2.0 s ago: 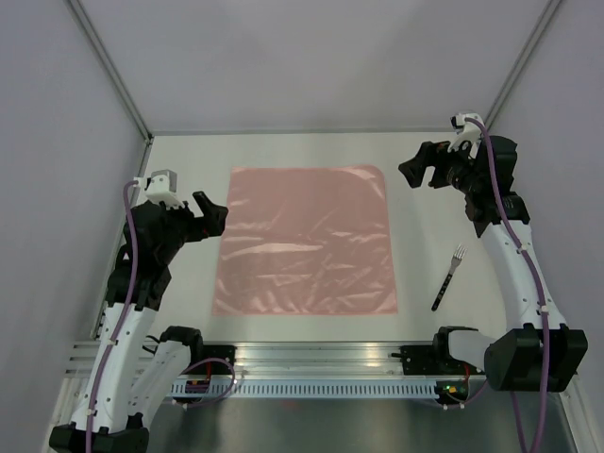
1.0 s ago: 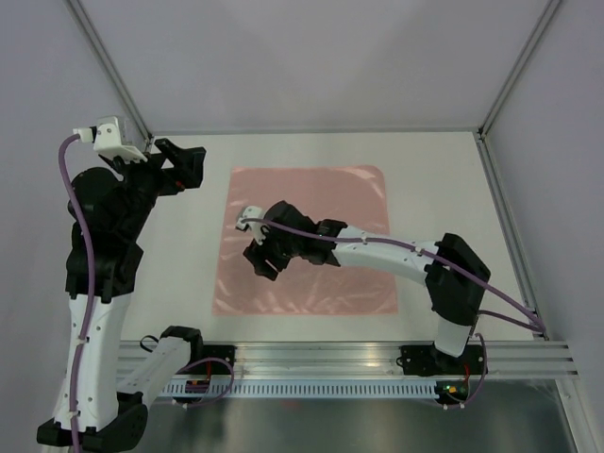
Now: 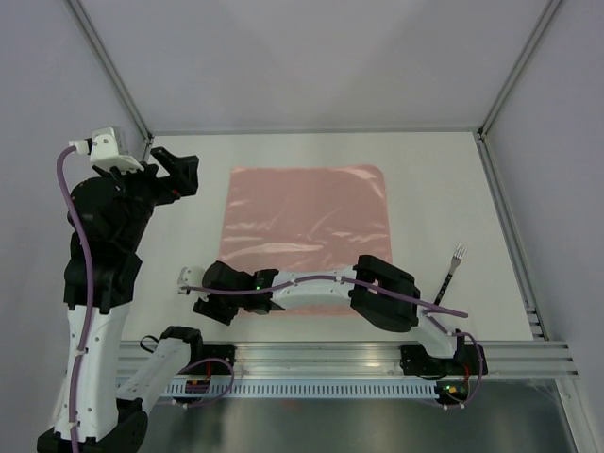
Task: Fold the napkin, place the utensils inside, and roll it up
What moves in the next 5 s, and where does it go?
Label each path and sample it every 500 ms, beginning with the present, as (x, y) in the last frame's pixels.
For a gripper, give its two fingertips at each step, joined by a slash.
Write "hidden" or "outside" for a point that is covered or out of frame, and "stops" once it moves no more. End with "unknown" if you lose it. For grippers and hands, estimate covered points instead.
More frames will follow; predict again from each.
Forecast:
pink satin napkin: (306, 242) (306, 242) (306, 242) (306, 241) (308, 239) (315, 232) (324, 226) (330, 221) (333, 219) stops
robot's left gripper: (159, 164)/(195, 156) (160, 170)/(195, 162) (162, 173)/(197, 166) (161, 175)/(197, 168) (160, 177)/(196, 170) (163, 177)/(198, 170) (174, 175)/(208, 171) (180, 173)/(213, 169) stops
robot's right gripper: (212, 314)/(218, 297) (215, 312)/(220, 297) (217, 304)/(218, 300) (217, 299)/(217, 299) (218, 280)/(218, 280) (251, 225)/(251, 225) (300, 206)/(300, 206) (332, 186)/(332, 186) (348, 178)/(348, 178) (359, 174)/(359, 174) (361, 166)/(361, 166)

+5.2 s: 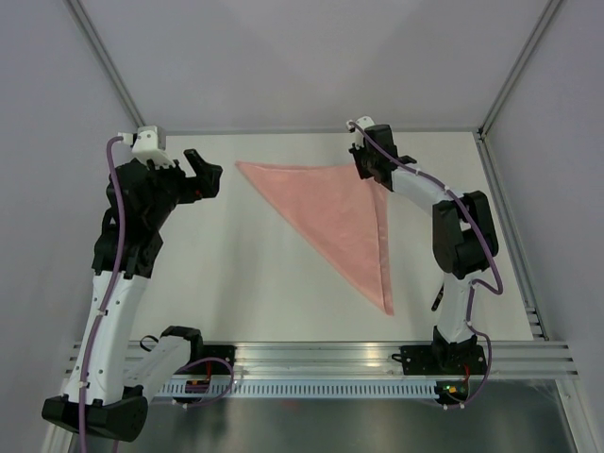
robot's left gripper: (186, 171)/(219, 167) (188, 171)/(220, 167) (189, 171)/(221, 167) (190, 171)/(222, 167) (192, 172)/(223, 168) (193, 171)/(224, 168) (195, 175)/(227, 172) (199, 180)/(228, 174) (208, 188)/(234, 181) (221, 195)/(244, 190) (223, 193)/(245, 187)
robot's right gripper: (363, 165)/(363, 165) (368, 162)/(368, 162) (371, 165)/(371, 165) (374, 164)/(374, 164) (374, 163)/(374, 163) (375, 166)/(375, 166) (371, 166)/(383, 162) (382, 167)/(395, 163) (434, 196)/(450, 196) (444, 249)/(459, 247) (452, 279)/(461, 274)

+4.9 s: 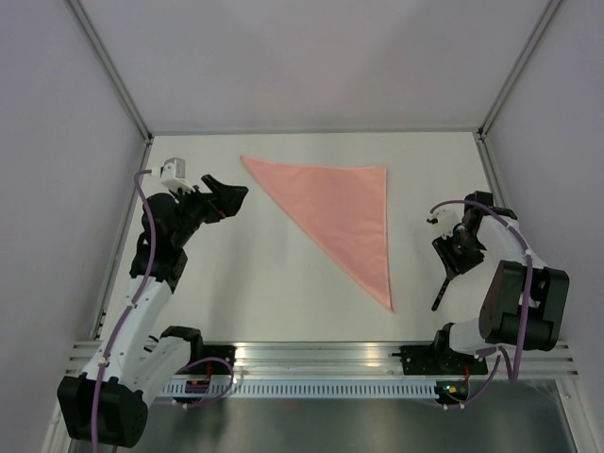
black-handled fork: (448, 277) (448, 277) (448, 277) (444, 275) (436, 273) (427, 272) (424, 272) (424, 272) (425, 272) (427, 272) (423, 253)
robot's left gripper: (223, 194)/(245, 188) (223, 193)/(246, 187) (223, 193)/(246, 187) (224, 194)/(246, 188) (225, 194)/(247, 188) (225, 194)/(247, 188) (225, 193)/(248, 186) (226, 193)/(249, 186) (227, 194)/(250, 186) (226, 193)/(249, 186) (223, 182)/(247, 174)
robot's right gripper: (449, 277)/(460, 272) (458, 284)/(464, 280) (455, 286)/(461, 282) (452, 271)/(457, 269) (443, 262)/(448, 259) (426, 250)/(431, 248) (425, 252)/(434, 247) (424, 270)/(433, 264) (422, 270)/(431, 264) (425, 275)/(427, 273) (424, 260)/(424, 260)

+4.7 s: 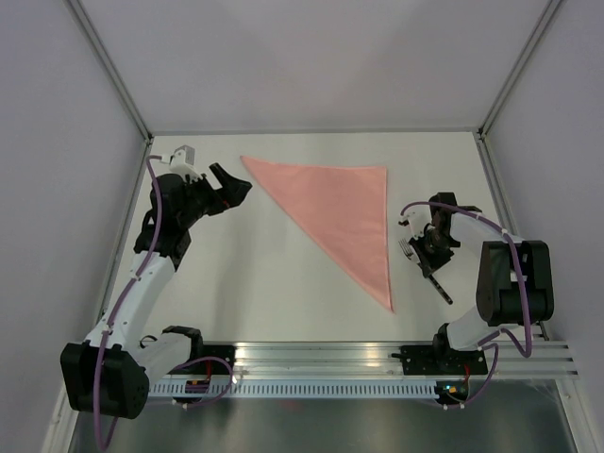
black-handled fork: (426, 272) (421, 239) (363, 213) (326, 210) (309, 220) (304, 219) (304, 216) (306, 219) stops
robot's left gripper: (226, 192)/(249, 184) (221, 178)/(245, 170) (219, 169)/(244, 160) (218, 172)/(243, 161) stops
robot's right gripper: (427, 273)/(427, 273) (422, 241)/(422, 241) (369, 211)/(369, 211) (322, 215)/(322, 215) (309, 221)/(309, 221) stops

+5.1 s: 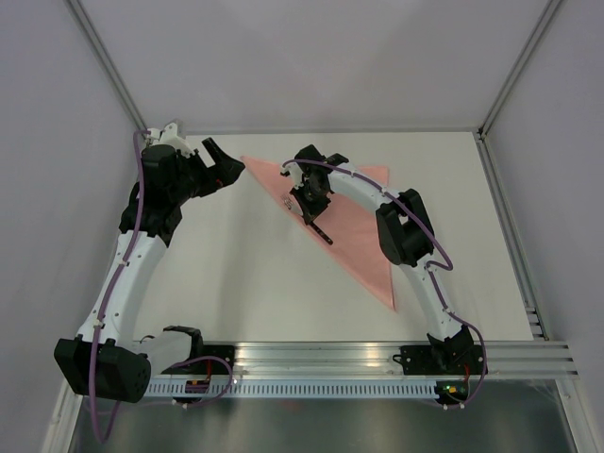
robot's left gripper: (217, 176)/(242, 165) (217, 176)/(242, 165) (217, 177)/(242, 166) (217, 177)/(242, 167) (217, 178)/(243, 168) (240, 177)/(266, 174) (322, 215)/(347, 237) (362, 268)/(377, 298) (383, 283)/(393, 312) (391, 293)/(397, 317) (394, 300)/(398, 314)
robot's right gripper: (310, 220)/(310, 220) (312, 219)/(312, 219) (315, 223)/(315, 223) (315, 224)/(315, 224) (312, 226)/(318, 221) (324, 188)/(333, 183) (409, 166)/(420, 166) (416, 169)/(426, 170) stops

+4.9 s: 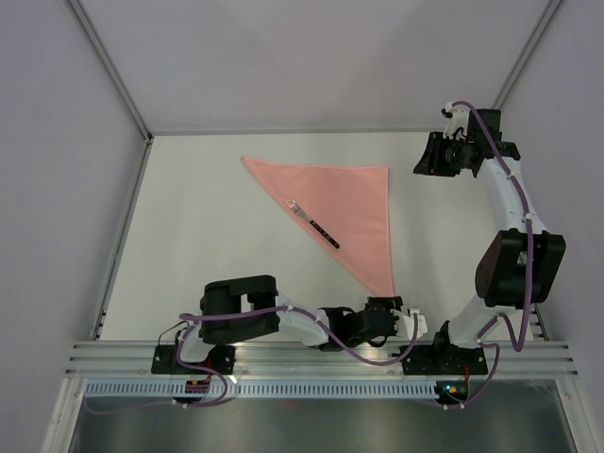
pink satin napkin: (340, 213) (339, 212) (338, 211) (337, 210) (334, 206) (332, 203) (329, 200) stops
robot's left gripper: (394, 299)/(398, 315) (399, 305)/(400, 308) (401, 297)/(401, 297) (393, 268)/(393, 268) (360, 233)/(360, 233) (319, 206)/(319, 206) (301, 197)/(301, 197) (293, 195)/(293, 195) (292, 196)/(292, 196) (277, 194)/(289, 191) (229, 158)/(242, 148)

